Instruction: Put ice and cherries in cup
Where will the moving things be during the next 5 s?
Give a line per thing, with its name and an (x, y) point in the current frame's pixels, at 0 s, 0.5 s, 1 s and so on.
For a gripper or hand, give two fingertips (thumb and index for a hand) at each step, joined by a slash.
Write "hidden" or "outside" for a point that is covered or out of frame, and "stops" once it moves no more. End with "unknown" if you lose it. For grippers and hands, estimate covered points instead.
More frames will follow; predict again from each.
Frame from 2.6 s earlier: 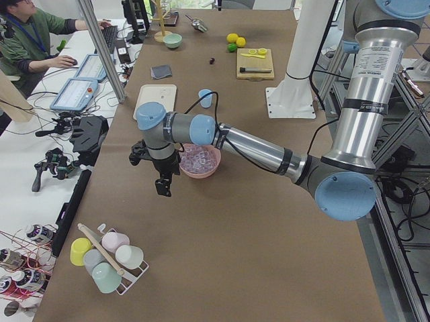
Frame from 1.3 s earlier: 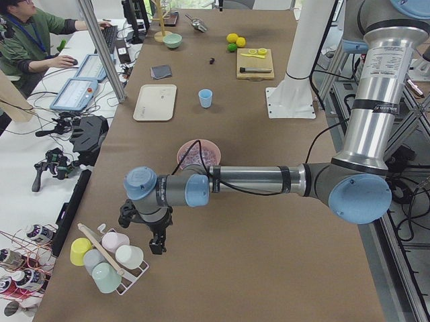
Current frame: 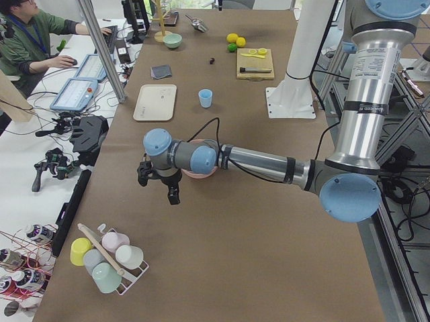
robot's left gripper: (178, 203)/(178, 183) (185, 172)/(185, 155) (191, 169)/(188, 154) (191, 174)/(188, 158) (191, 169)/(186, 154) (193, 164)/(188, 149) (199, 166)/(195, 152) (200, 167)/(196, 153) (197, 166)/(195, 154) (195, 168)/(194, 156) (196, 168)/(195, 157)

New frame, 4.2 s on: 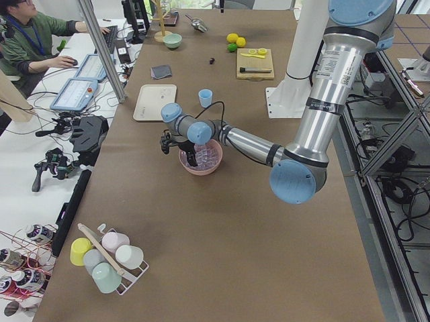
clear ice cube: (196, 164) (196, 164) (196, 164) (196, 155) (197, 146) (198, 131) (200, 111) (201, 103) (202, 98) (203, 92) (204, 92)
hand on the right: (102, 32)/(110, 30) (102, 32)/(110, 30) (102, 32)/(110, 30) (102, 32)/(110, 30) (102, 32)/(110, 30) (102, 32)/(109, 30) (100, 35)/(106, 34) (92, 44)/(98, 44) (77, 45)/(82, 44) (60, 44)/(65, 42) (56, 48)/(60, 48)
robot's left gripper: (196, 166)/(194, 155) (195, 168)/(194, 157) (196, 167)/(195, 158) (196, 162)/(196, 159) (197, 155)/(197, 151) (196, 133)/(195, 130) (200, 113)/(199, 110) (200, 106)/(198, 103) (198, 96)/(196, 94) (201, 93)/(199, 90) (202, 92)/(199, 90)

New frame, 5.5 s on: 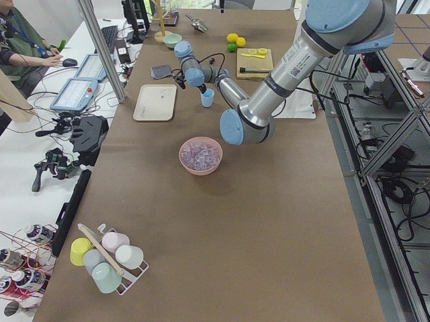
hand on the left: (56, 57)/(63, 57) (36, 63)/(42, 66) (35, 68)/(42, 72) stops
hand on the right: (54, 54)/(58, 55) (48, 55)/(51, 57) (45, 57)/(49, 60) stops
robot's left gripper: (203, 93)/(198, 87) (205, 97)/(197, 86) (198, 112)/(192, 99) (193, 123)/(192, 110) (202, 137)/(205, 124) (206, 148)/(211, 135) (206, 161)/(212, 148) (207, 167)/(212, 153) (213, 165)/(219, 152) (216, 164)/(223, 152) (216, 165)/(223, 155)

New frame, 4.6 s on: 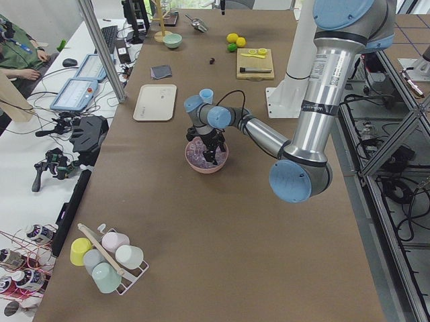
hand on the left: (35, 71)/(41, 74) (35, 71)/(41, 74) (35, 71)/(41, 74) (35, 71)/(41, 74) (35, 70)/(41, 73) (34, 67)/(40, 71) (33, 60)/(39, 63) (30, 38)/(36, 42) stops
hand on the right: (44, 58)/(48, 61) (44, 58)/(48, 61) (44, 58)/(48, 61) (44, 58)/(48, 61) (43, 58)/(47, 61) (41, 57)/(45, 60) (37, 55)/(42, 59) (30, 53)/(35, 57) (30, 54)/(36, 59) (31, 55)/(36, 60) (33, 51)/(39, 55)
robot's left gripper: (216, 165)/(223, 152) (216, 165)/(222, 155) (216, 166)/(222, 156) (217, 165)/(221, 159) (217, 164)/(220, 159) (212, 158)/(214, 153) (199, 145)/(202, 140) (196, 131)/(197, 126) (197, 119)/(197, 115) (203, 107)/(202, 103) (207, 96)/(205, 92)

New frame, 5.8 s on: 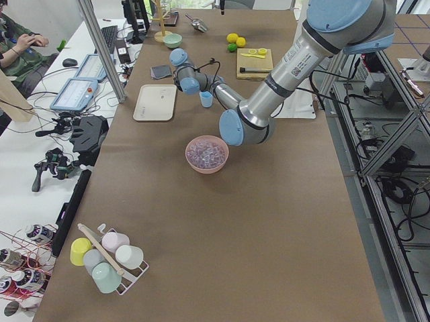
hand on the left: (28, 36)/(36, 38) (21, 37)/(27, 38) (13, 39)/(18, 37) (7, 40)/(10, 37) outside outside outside outside outside outside outside
hand on the right: (38, 44)/(44, 46) (28, 34)/(31, 32) (18, 24)/(18, 19) (9, 15)/(6, 6) (9, 13)/(6, 5) (9, 10)/(5, 3) (9, 8)/(5, 2) outside outside outside outside
robot's left gripper: (206, 91)/(204, 87) (207, 92)/(204, 84) (208, 94)/(202, 83) (195, 105)/(189, 92) (186, 117)/(182, 104) (192, 139)/(196, 126) (196, 156)/(201, 143) (196, 159)/(200, 146) (195, 162)/(199, 149) stops

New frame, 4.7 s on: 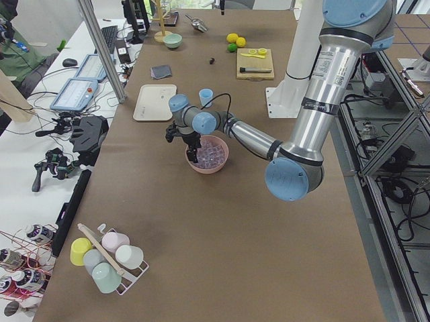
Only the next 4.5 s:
hand on the left: outside outside outside outside (11, 40)/(15, 44) (23, 53)/(27, 57) (41, 72)/(45, 75) (39, 71)/(45, 74) (36, 69)/(44, 73) outside
hand on the right: outside outside outside outside (14, 6)/(12, 1) (30, 26)/(30, 24) (53, 54)/(56, 57) stops
robot's left gripper: (196, 163)/(200, 149) (196, 163)/(199, 149) (196, 164)/(199, 150) (195, 164)/(198, 150) (196, 163)/(199, 150) (196, 165)/(199, 151) (198, 161)/(199, 150) (200, 157)/(201, 150) (201, 151)/(201, 151) (204, 145)/(204, 145)

